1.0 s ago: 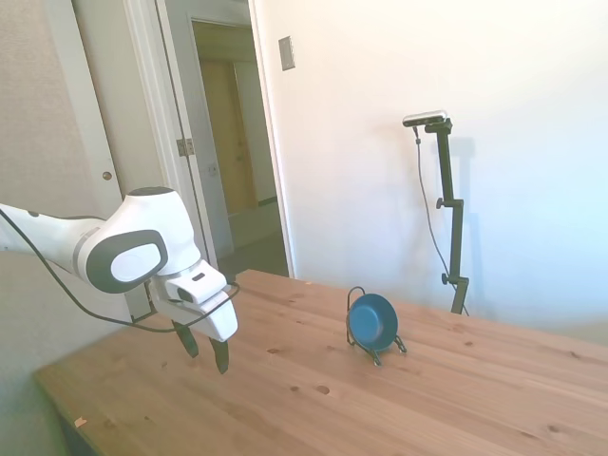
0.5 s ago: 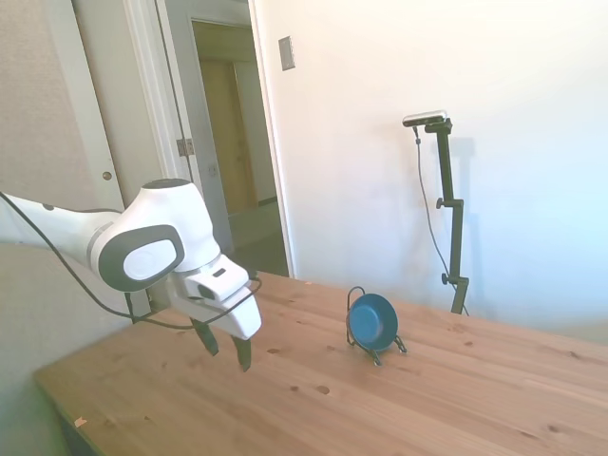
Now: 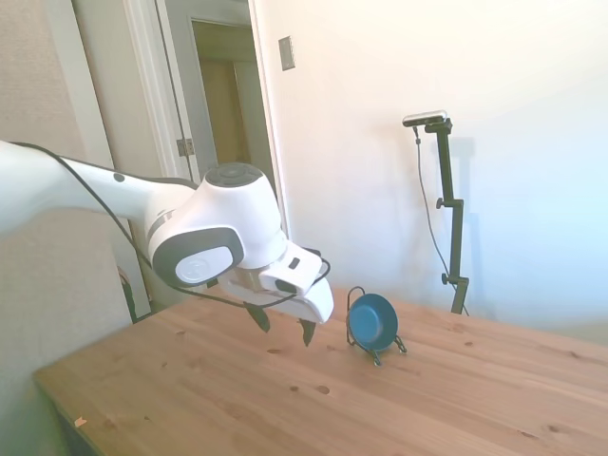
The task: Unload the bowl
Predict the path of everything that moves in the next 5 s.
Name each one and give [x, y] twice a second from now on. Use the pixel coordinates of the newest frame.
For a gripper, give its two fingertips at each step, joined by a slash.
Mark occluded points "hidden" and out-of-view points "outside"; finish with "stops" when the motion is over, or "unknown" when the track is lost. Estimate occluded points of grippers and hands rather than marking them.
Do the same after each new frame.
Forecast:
blue bowl: [372, 322] [372, 322] [372, 322] [372, 322] [372, 322] [372, 322] [372, 322] [372, 322] [376, 314] [346, 298] [304, 314]
gripper: [307, 341]/[270, 328] [363, 324]/[323, 316] [380, 324]/[341, 321] [368, 325]/[330, 323] [365, 321]/[329, 321] [363, 314]/[327, 314] [358, 317]/[336, 315] [352, 317]/[346, 316] [350, 314]/[350, 314] [335, 289]/[335, 289] [274, 318]/[274, 318]

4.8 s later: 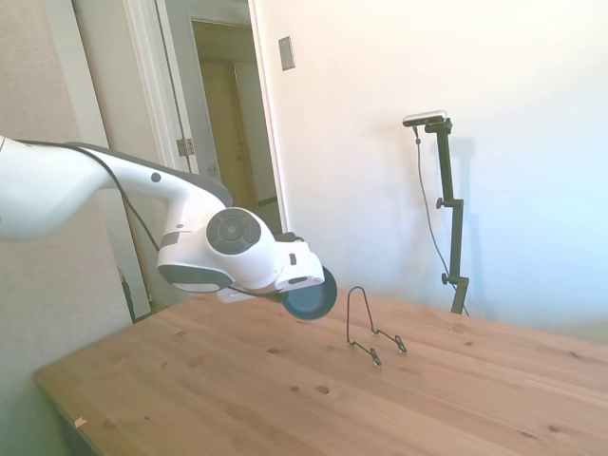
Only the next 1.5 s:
blue bowl: [310, 293] [296, 346] [303, 367] [302, 369]
gripper: [290, 293]/[290, 293] [269, 346]/[269, 346] [275, 368]/[275, 368] [277, 365]/[276, 365]

